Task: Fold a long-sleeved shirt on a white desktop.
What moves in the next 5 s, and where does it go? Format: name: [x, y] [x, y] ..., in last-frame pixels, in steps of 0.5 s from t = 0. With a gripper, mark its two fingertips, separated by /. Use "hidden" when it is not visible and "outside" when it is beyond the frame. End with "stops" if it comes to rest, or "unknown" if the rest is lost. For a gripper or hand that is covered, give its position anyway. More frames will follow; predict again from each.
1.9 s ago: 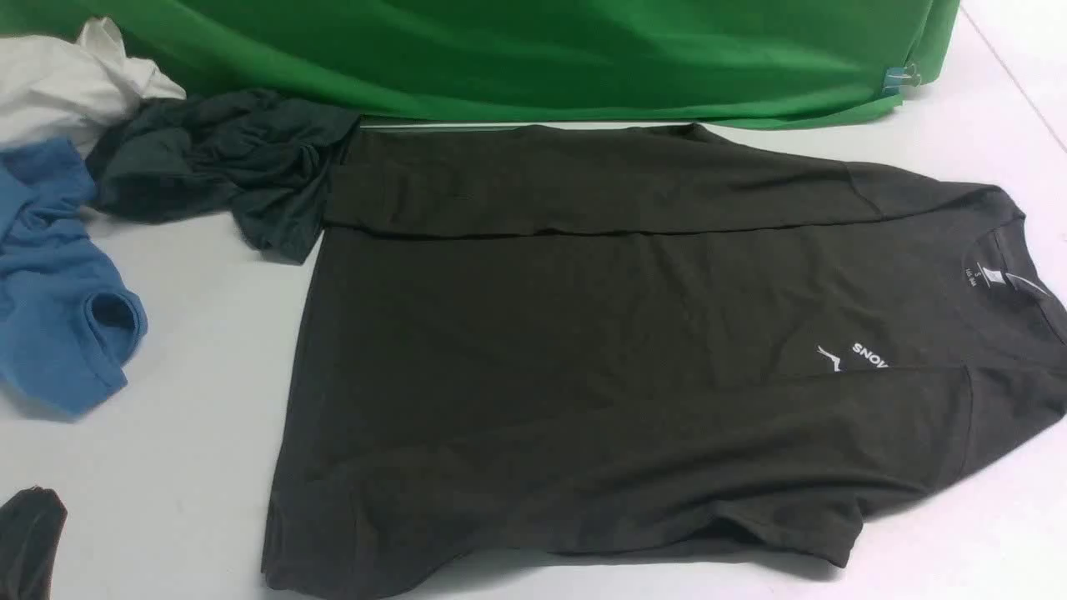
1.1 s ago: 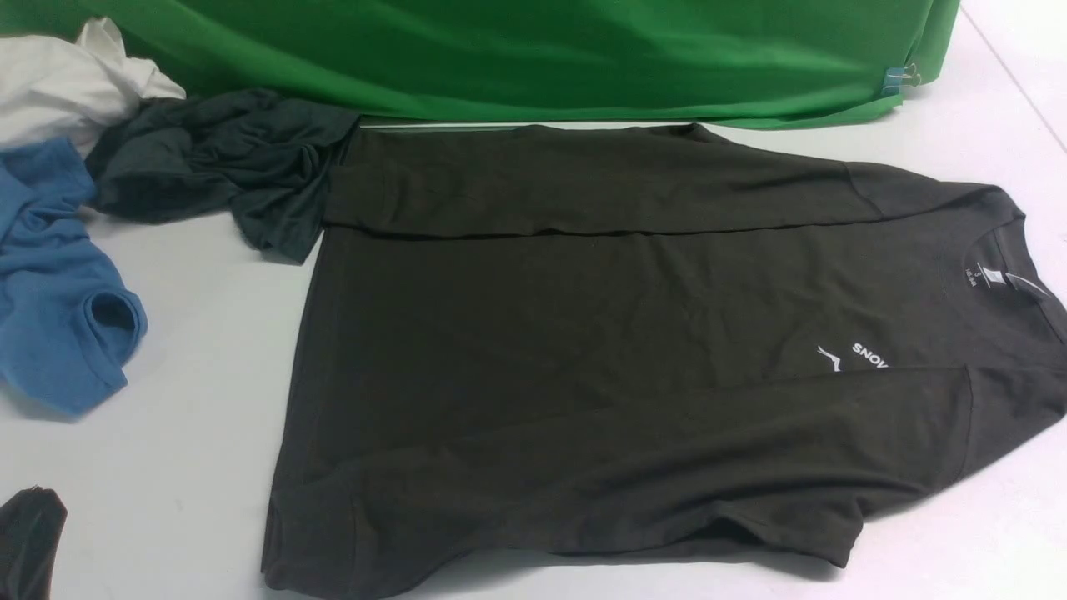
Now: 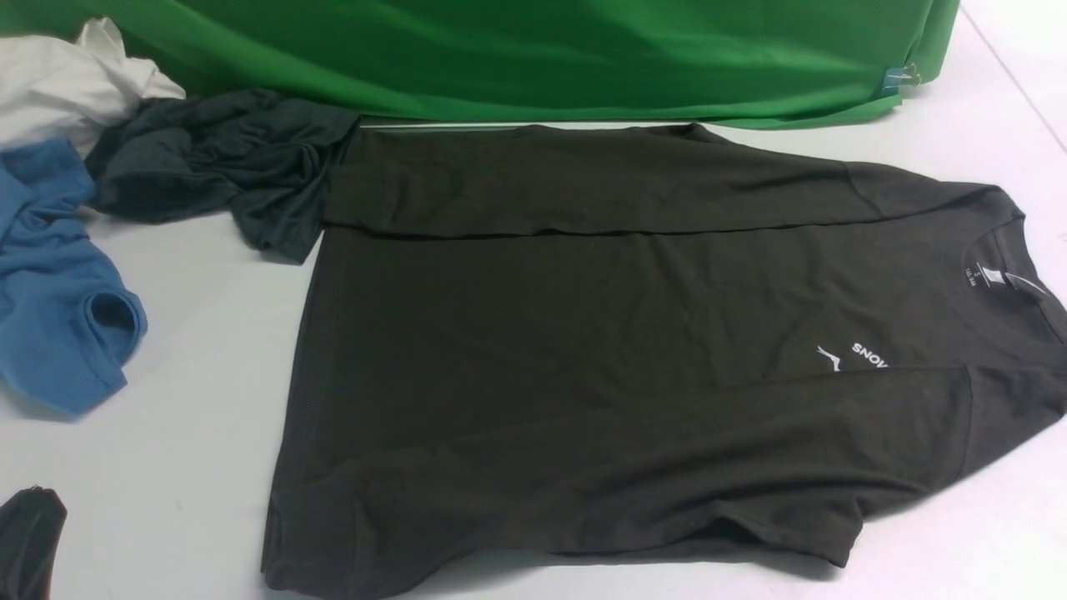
robot's left gripper: [37, 509]/[41, 509] outside outside outside [231, 170]/[234, 171] [310, 375]/[355, 387] [244, 459]/[311, 478] [292, 487]/[335, 506] [311, 501]/[314, 503] [331, 357]/[333, 358] [320, 259]/[323, 260]
robot's right gripper: outside outside outside outside [908, 172]/[944, 171] [824, 343]/[857, 333] [822, 335]/[855, 325] [819, 334]/[852, 323] [815, 321]/[848, 310] [808, 297]/[842, 286] [808, 291]/[841, 279]

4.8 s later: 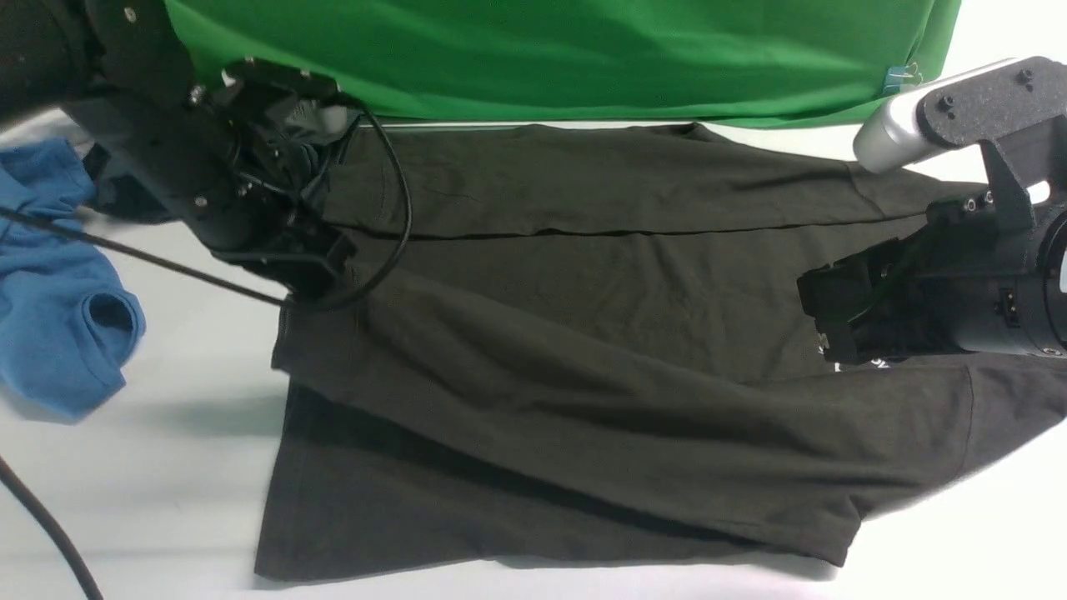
robot's left gripper: [314, 284]/[318, 286] [324, 242]/[328, 243] [334, 172]/[338, 174] [326, 231]/[352, 239] [285, 176]/[365, 169] [331, 222]/[387, 198] [321, 230]/[373, 201] [327, 223]/[375, 192] [339, 208]/[358, 198] [344, 188]/[347, 187] [349, 145]/[352, 144]
robot's right gripper: [809, 290]/[842, 278] [811, 291]/[844, 278] [811, 291]/[845, 278] [811, 291]/[845, 278] [812, 291]/[845, 278] [806, 274]/[839, 263] [803, 264]/[837, 253] stops

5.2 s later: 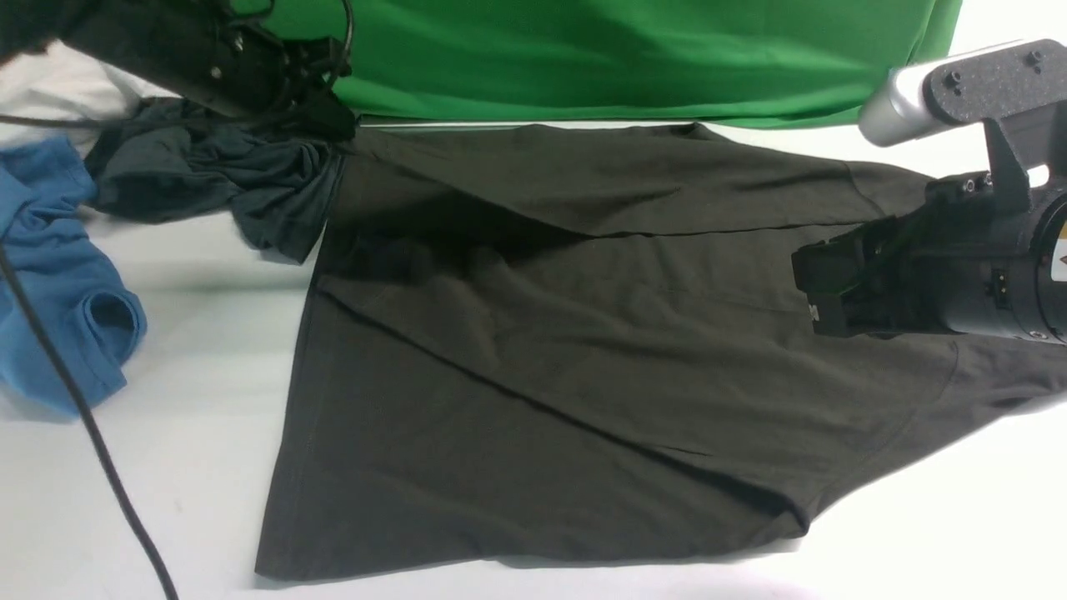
robot's left gripper: [347, 130]/[350, 129] [352, 193]/[355, 193] [364, 150]/[366, 149] [344, 265]/[347, 264] [363, 162]/[367, 160] [348, 369]/[373, 368] [276, 421]/[365, 418] [254, 578]/[349, 550] [319, 553]/[327, 552] [287, 503]/[293, 502] [254, 501]/[260, 501]
robot's right gripper: [803, 264]/[837, 255] [816, 223]/[852, 212] [822, 213]/[857, 201] [822, 213]/[857, 201] [822, 214]/[857, 201] [819, 204]/[855, 190] [819, 230]/[854, 214] [807, 254]/[840, 239] [874, 326]/[908, 312] [890, 463]/[928, 421] [1004, 423]/[1038, 357]

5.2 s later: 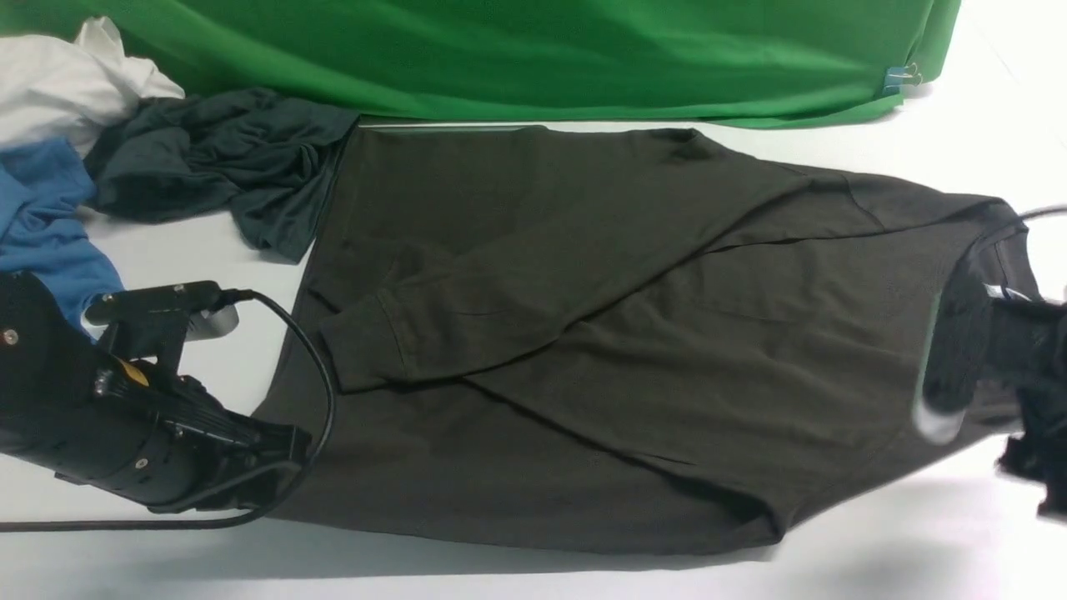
black long-sleeved shirt: [637, 338] [640, 338] [643, 337] [649, 329] [652, 327] [658, 335] [678, 357] [664, 322] [655, 295] [655, 284] [655, 272]
robot's left gripper: [256, 492]/[262, 492] [267, 486]/[273, 486] [263, 476]/[269, 476] [266, 394]/[272, 394] [269, 388]/[275, 388] [269, 390]/[275, 389] [270, 416]/[276, 416] [290, 315]/[296, 315] [350, 164]/[355, 164] [343, 163]/[348, 163] [337, 144]/[354, 139]
robot's right gripper: [1012, 470]/[1027, 395] [931, 515]/[930, 437] [885, 481]/[889, 407] [895, 495]/[905, 422] [852, 543]/[853, 465] [768, 528]/[773, 482] [849, 578]/[850, 570] [789, 339]/[791, 332] [740, 166]/[743, 161] [734, 165]/[737, 160] [715, 126]/[721, 121]

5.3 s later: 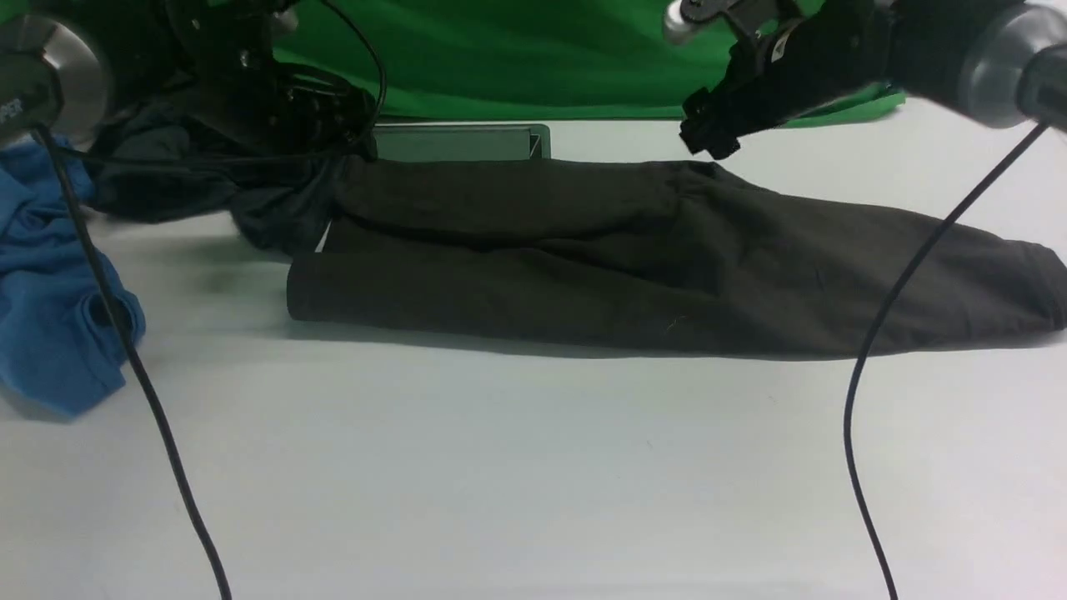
black long-sleeved shirt: [655, 265] [655, 265] [655, 265] [655, 265] [655, 265] [655, 265] [655, 266] [657, 273] [645, 338] [630, 417] [630, 417]
robot's left gripper: [307, 168]/[374, 154] [341, 182]/[400, 177] [405, 228]/[407, 227] [373, 145]/[396, 138] [227, 245]/[289, 229] [288, 302]/[340, 275] [317, 318]/[333, 311] [320, 322]/[325, 320] [248, 422]/[254, 420] [182, 484]/[212, 471] [227, 359]/[293, 335]
robot's right gripper: [693, 129]/[748, 96] [683, 104]/[690, 101] [647, 216]/[649, 215] [674, 227]/[679, 224] [944, 83]/[1023, 99] [1019, 261]/outside [1036, 311]/outside [1036, 332]/[1043, 335] outside outside [908, 90]/[923, 92]

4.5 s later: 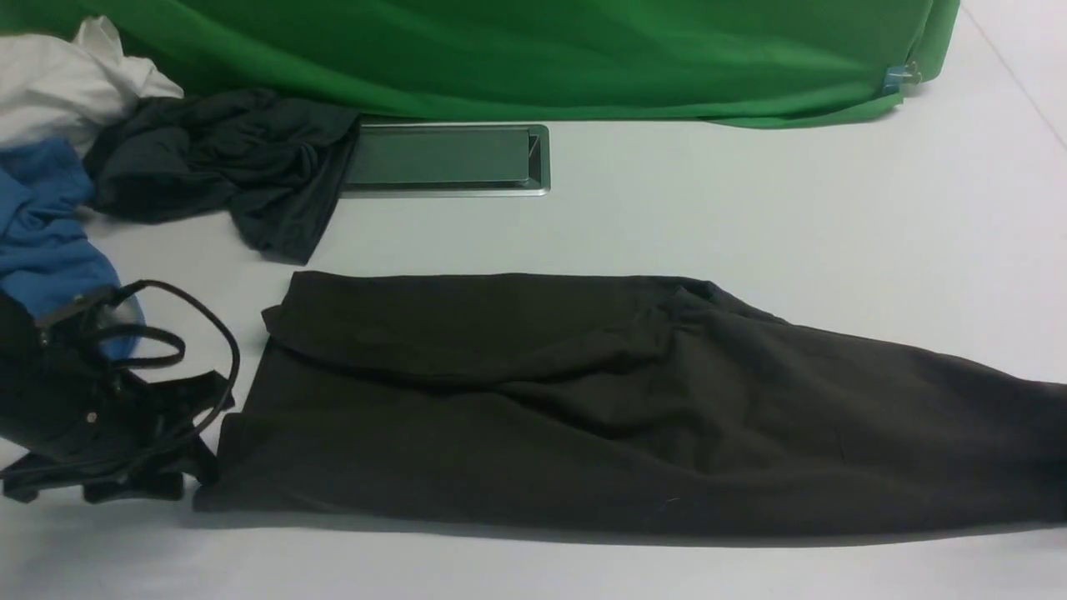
robot's left gripper: [182, 484]/[212, 471] [227, 359]/[293, 335] [326, 471]/[328, 471] stops
robot's right gripper: outside [908, 90]/[923, 92] [534, 305]/[537, 300] [458, 370]/[462, 333] [452, 387]/[455, 359] [463, 305]/[465, 300] [471, 275]/[481, 256] [567, 259]/[586, 202] [584, 337]/[589, 289] [570, 313]/[571, 310] [585, 275]/[586, 272]

